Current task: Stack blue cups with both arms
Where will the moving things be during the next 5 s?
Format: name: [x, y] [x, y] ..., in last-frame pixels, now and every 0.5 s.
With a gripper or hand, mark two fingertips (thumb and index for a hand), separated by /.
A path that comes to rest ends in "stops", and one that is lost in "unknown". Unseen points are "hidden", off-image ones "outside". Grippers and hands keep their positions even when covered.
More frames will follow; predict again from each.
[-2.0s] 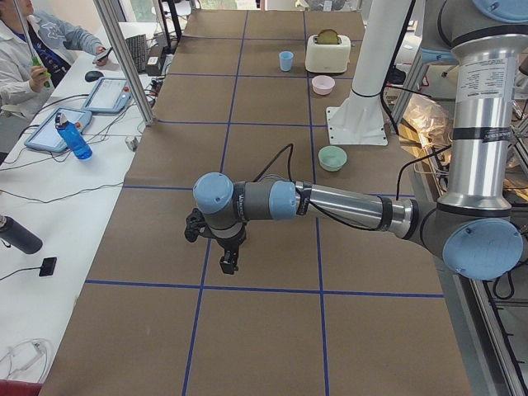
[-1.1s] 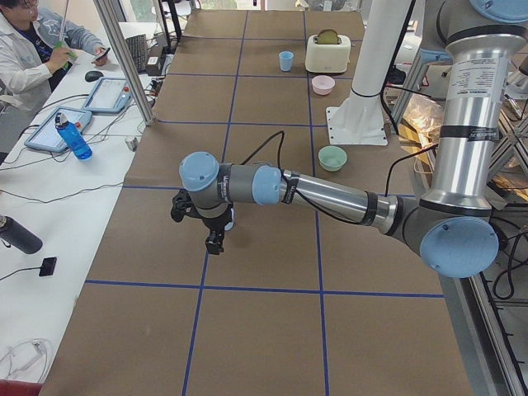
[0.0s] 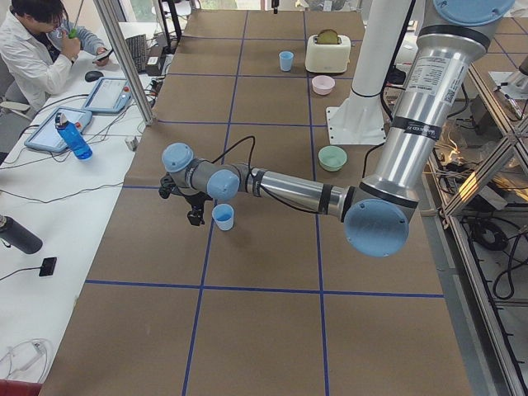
light blue cup: [223, 217] [223, 217] [223, 217] [223, 217] [224, 218] [224, 200] [225, 174] [232, 144] [243, 115] [248, 114] [254, 113]
robot's left gripper: [202, 223]/[210, 201] [206, 223]/[214, 203] [212, 229]/[218, 210] [217, 230]/[222, 215] [222, 228]/[224, 220] [222, 215]/[222, 214] [224, 178]/[224, 178] [237, 142]/[237, 142] [245, 119]/[245, 118] [251, 113]/[250, 113] [256, 115]/[256, 115]
robot's right gripper: [275, 14]/[273, 8] [279, 19]/[276, 14] [280, 23]/[278, 17] [281, 25]/[278, 20] [281, 26]/[278, 20] [281, 27]/[278, 21] [282, 32]/[279, 27] [283, 37]/[280, 31] [284, 44]/[281, 37] [286, 48]/[282, 41] [284, 54]/[281, 48]

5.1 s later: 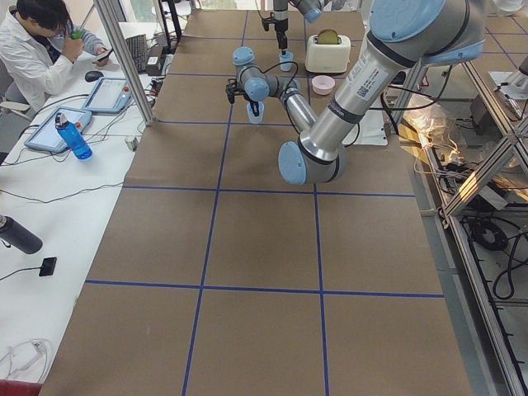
light blue cup: [285, 61] [285, 61] [285, 61] [284, 61] [283, 61] [275, 57] [265, 62] [256, 69] [252, 78] [252, 87] [254, 94]
hand on the left: [76, 39]/[83, 42] [76, 40]/[83, 43] [78, 43]/[84, 46] [80, 47]/[86, 51] stops
robot's left gripper: [257, 115]/[257, 115] [258, 117]/[258, 117] [260, 120]/[260, 120] [260, 119]/[260, 119] [260, 122]/[259, 112] [253, 122]/[253, 111] [241, 136]/[242, 124] [228, 154]/[231, 142] [219, 177]/[224, 164] [216, 193]/[222, 179] [216, 200]/[223, 186]
robot's right gripper: [284, 54]/[281, 49] [284, 57]/[282, 51] [284, 58]/[282, 54] [283, 57]/[283, 56] [282, 56]/[282, 55] [272, 51]/[272, 51] [257, 49]/[257, 48] [253, 58]/[253, 58] [251, 76]/[251, 76] [252, 88]/[252, 87] [254, 94]/[254, 94]

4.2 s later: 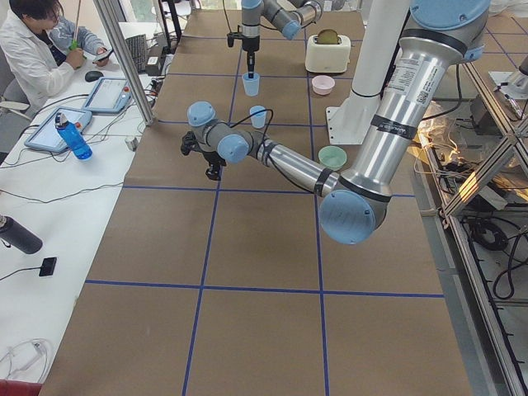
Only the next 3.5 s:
light blue cup: [251, 84] [253, 91] [255, 97] [257, 103] [258, 112] stops
robot's left gripper: [218, 185]/[223, 172] [216, 197]/[222, 183] [217, 200]/[223, 186] [217, 201]/[223, 187] [217, 201]/[223, 187] [211, 202]/[217, 188] [203, 219]/[212, 202] [207, 252]/[219, 228]
robot's right gripper: [251, 83]/[251, 82] [253, 91]/[253, 91] [256, 96]/[256, 96] [257, 97]/[257, 97] [257, 98]/[256, 94] [241, 77]/[242, 69] [224, 46]/[227, 38] [228, 27]/[231, 19]

